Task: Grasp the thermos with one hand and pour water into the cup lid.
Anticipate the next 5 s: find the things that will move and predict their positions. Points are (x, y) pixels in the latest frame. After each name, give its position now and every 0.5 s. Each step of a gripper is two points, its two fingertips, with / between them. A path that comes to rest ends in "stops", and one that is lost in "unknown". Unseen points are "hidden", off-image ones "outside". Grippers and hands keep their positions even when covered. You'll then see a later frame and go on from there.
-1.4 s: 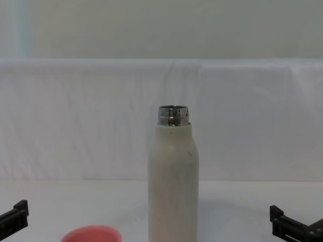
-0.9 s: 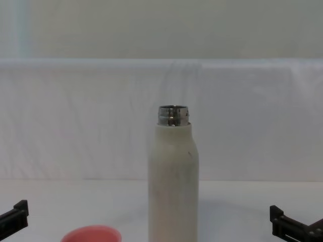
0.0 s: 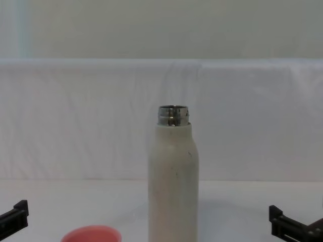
robot's right gripper: (271, 206)/outside (265, 194)/(316, 181) (237, 203)/(283, 185) (213, 200)/(257, 186) (197, 197)/(239, 187) (185, 197)/(226, 187) (171, 197)/(212, 186) (159, 189)/(199, 179) (150, 186)/(190, 177) (147, 184)/(186, 175) (147, 183)/(184, 174)

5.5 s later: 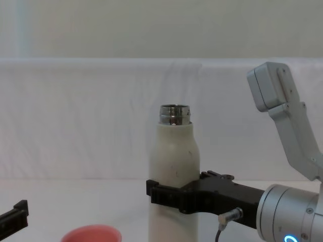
white thermos with steel neck: (175, 180) (187, 177) (198, 176) (198, 180) (193, 186) (189, 194) (185, 201) (185, 203) (182, 208) (182, 205) (185, 205)
robot's right gripper: (147, 182)/(185, 174) (155, 178)/(193, 167) (172, 180)/(210, 158) (172, 192)/(205, 156) (166, 204)/(193, 160) (164, 210)/(188, 163) (165, 218)/(184, 168) (167, 225)/(183, 173) (165, 229)/(177, 176) (168, 228)/(177, 175) (172, 227)/(179, 175)

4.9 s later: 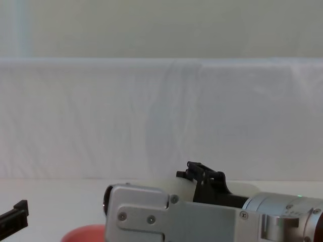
white thermos with steel neck: (185, 206) (185, 204) (182, 202) (182, 201) (182, 199) (182, 197) (181, 196) (180, 195) (180, 194) stops
robot's right gripper: (171, 228)/(179, 175) (172, 227)/(177, 174) (170, 225)/(174, 172) (169, 224)/(172, 171) (170, 222)/(172, 169) (170, 221)/(171, 168) (170, 219)/(170, 167) (169, 219)/(169, 166) (169, 217)/(167, 165) (169, 216)/(167, 164) (170, 216)/(168, 163)

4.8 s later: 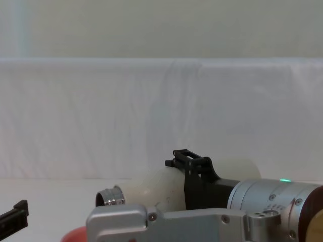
white thermos with steel neck: (181, 192) (181, 192) (180, 192) (181, 192) (182, 191) (184, 187) (184, 175) (192, 167) (201, 172) (196, 170) (189, 173)
robot's right gripper: (170, 216)/(168, 164) (170, 216)/(168, 163) (169, 216)/(167, 164) (170, 216)/(167, 164) (171, 215)/(168, 163) (171, 213)/(174, 160) (168, 197)/(181, 144) (172, 182)/(198, 134) (172, 177)/(209, 145) (168, 172)/(207, 153) (162, 173)/(201, 161)

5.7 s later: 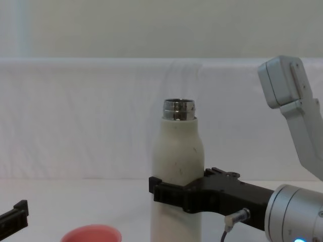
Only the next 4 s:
robot's right gripper: (150, 179)/(189, 170) (152, 184)/(191, 174) (153, 184)/(191, 175) (152, 184)/(193, 175) (155, 182)/(196, 173) (165, 176)/(207, 167) (183, 204)/(230, 188) (198, 221)/(246, 205) (196, 220)/(245, 204)

